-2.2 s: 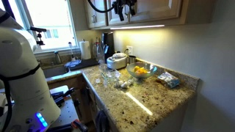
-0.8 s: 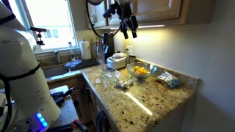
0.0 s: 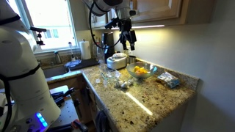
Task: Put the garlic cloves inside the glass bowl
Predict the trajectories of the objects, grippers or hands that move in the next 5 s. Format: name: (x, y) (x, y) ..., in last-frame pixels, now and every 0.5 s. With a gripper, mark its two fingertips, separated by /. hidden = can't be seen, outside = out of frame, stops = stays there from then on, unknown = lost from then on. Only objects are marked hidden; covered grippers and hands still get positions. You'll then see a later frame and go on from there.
white garlic bulb: (124, 85) (124, 85) (124, 85) (124, 85) (124, 85) (124, 85) (124, 85) (124, 85) (124, 85) (124, 83) (124, 76)
gripper: (133, 50)/(126, 49) (133, 57)/(126, 56) (133, 70)/(127, 67) (130, 74)/(124, 70) (127, 76)/(123, 71) (125, 81)/(122, 76) (127, 85)/(125, 79) (127, 87)/(125, 81) (127, 88)/(126, 84) (127, 86)/(126, 83) (127, 78)/(126, 75)

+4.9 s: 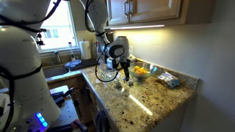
white garlic bulb: (125, 79) (121, 70) (112, 68) (111, 73) (111, 76) stops
gripper: (128, 80)/(127, 77) (124, 71)/(122, 68) (114, 69)/(112, 67) (113, 75)/(110, 72) (114, 76)/(110, 72) (116, 71)/(111, 67) (120, 74)/(117, 70) (119, 81)/(118, 76) (120, 86)/(120, 81) (120, 88)/(120, 83) (120, 86)/(120, 84)

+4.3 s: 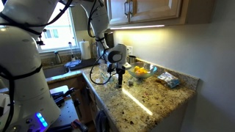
white garlic bulb: (118, 85) (117, 85) (116, 85) (115, 85) (115, 85) (115, 85) (115, 85) (115, 85) (115, 85) (117, 79) (115, 73)
gripper: (120, 87)/(120, 82) (120, 87)/(120, 84) (120, 82)/(120, 82) (122, 77)/(121, 76) (119, 80)/(115, 76) (119, 83)/(112, 79) (120, 86)/(112, 83) (119, 87)/(114, 85) (118, 86)/(115, 85) (120, 81)/(117, 80) (119, 73)/(117, 72)

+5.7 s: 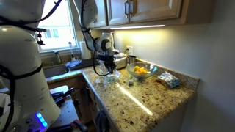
white garlic bulb: (130, 82) (130, 82) (130, 82) (130, 82) (130, 82) (130, 82) (130, 82) (130, 82) (130, 82) (130, 81) (126, 76)
gripper: (112, 73)/(109, 72) (111, 75)/(107, 74) (116, 71)/(109, 69) (123, 71)/(115, 69) (130, 75)/(122, 72) (134, 79)/(126, 76) (137, 80)/(130, 78) (136, 82)/(130, 80) (134, 83)/(130, 81) (133, 83)/(131, 82) (131, 78)/(129, 77)

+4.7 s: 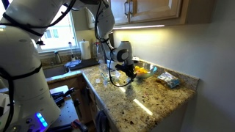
white garlic bulb: (130, 80) (122, 73) (114, 67) (106, 69) (106, 71) (107, 72) (107, 74) stops
gripper: (132, 81)/(130, 80) (128, 73)/(126, 72) (117, 67)/(115, 66) (108, 69)/(106, 69) (109, 70)/(104, 68) (115, 67)/(108, 65) (125, 70)/(117, 68) (132, 75)/(124, 73) (132, 81)/(124, 79) stops

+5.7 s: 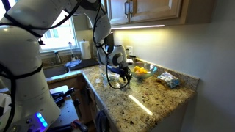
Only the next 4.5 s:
gripper: (129, 82)/(125, 81) (127, 82)/(126, 81) (128, 80)/(127, 80) (124, 72)/(123, 72) (114, 68)/(113, 68) (112, 72)/(111, 71) (114, 73)/(112, 72) (114, 71)/(109, 69) (114, 67)/(107, 65) unknown

